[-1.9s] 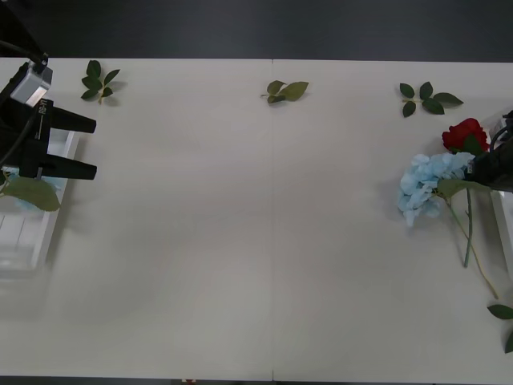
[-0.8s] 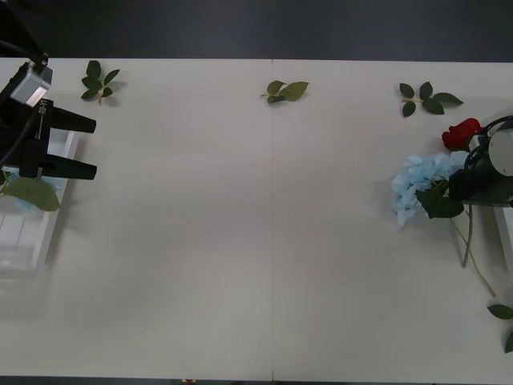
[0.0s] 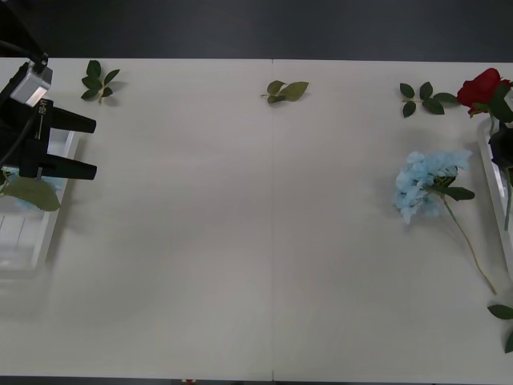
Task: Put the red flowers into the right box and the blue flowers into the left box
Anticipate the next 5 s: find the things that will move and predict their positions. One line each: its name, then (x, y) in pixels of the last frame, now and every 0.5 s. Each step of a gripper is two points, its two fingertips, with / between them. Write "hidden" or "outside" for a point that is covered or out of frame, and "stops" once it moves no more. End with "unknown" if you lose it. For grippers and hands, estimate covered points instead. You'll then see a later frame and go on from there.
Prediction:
red rose: (493, 132) (510, 164) (510, 164) (510, 164) (510, 164) (510, 164) (510, 164) hidden hidden (510, 164) (510, 164)
robot's right gripper: (499, 157)/(499, 157) outside outside outside outside outside outside (475, 179)/outside (458, 219)/(503, 198) (450, 217)/(494, 199) (437, 222)/(479, 206)

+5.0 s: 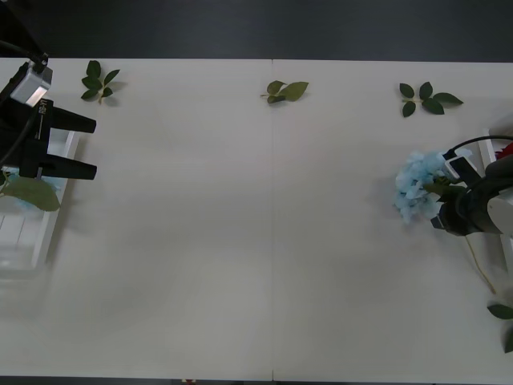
blue hydrangea: (441, 202) (441, 202) (434, 202) (417, 184) (389, 139) (349, 107) (286, 96) (251, 86) (238, 87) stops
robot's left gripper: (94, 170)/(94, 129) (94, 170)/(94, 129) (94, 170)/(94, 129) (94, 170)/(94, 129) (94, 170)/(94, 129) (94, 170)/(94, 129) (93, 170)/(94, 129) (112, 186)/(119, 148) (152, 208)/(156, 182) (199, 208)/(203, 185) (210, 197)/(210, 193)
robot's right gripper: (437, 222)/(479, 206) (431, 219)/(467, 207) (439, 211)/(443, 210) (423, 202)/(423, 202) (378, 154)/(378, 154) (316, 121)/(316, 121) (262, 113)/(262, 113) (224, 97)/(224, 97) (210, 101)/(210, 101) stops

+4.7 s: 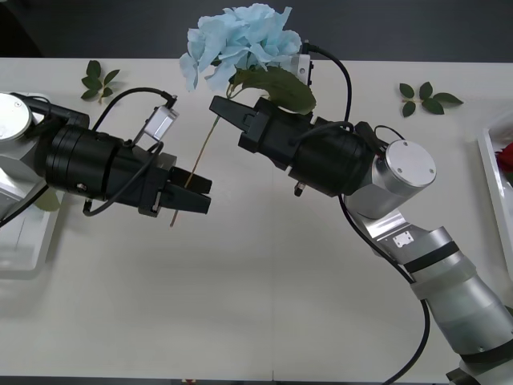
blue hydrangea: (240, 84) (240, 83) (239, 82) (185, 63) (101, 62) (32, 96) (5, 114) (3, 129) (8, 134) (29, 137) (30, 140)
robot's left gripper: (209, 204)/(211, 189) (210, 195)/(210, 195) (210, 195)/(210, 195) (155, 164)/(155, 164) (50, 140)/(50, 140) outside outside outside outside outside outside
robot's right gripper: (211, 99)/(212, 99) (212, 98)/(212, 98) (210, 101)/(220, 101) (225, 86)/(245, 86) (263, 119)/(276, 105) (284, 157)/(294, 134) (286, 172)/(291, 142) (286, 176)/(290, 145) stops

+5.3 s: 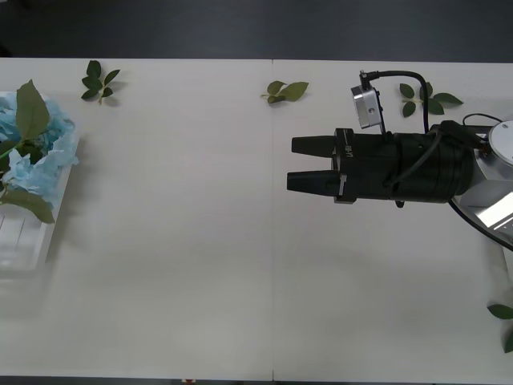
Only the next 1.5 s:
robot's left gripper: outside (57, 226)/(62, 175) (115, 248)/(126, 190) (103, 249)/(118, 189)

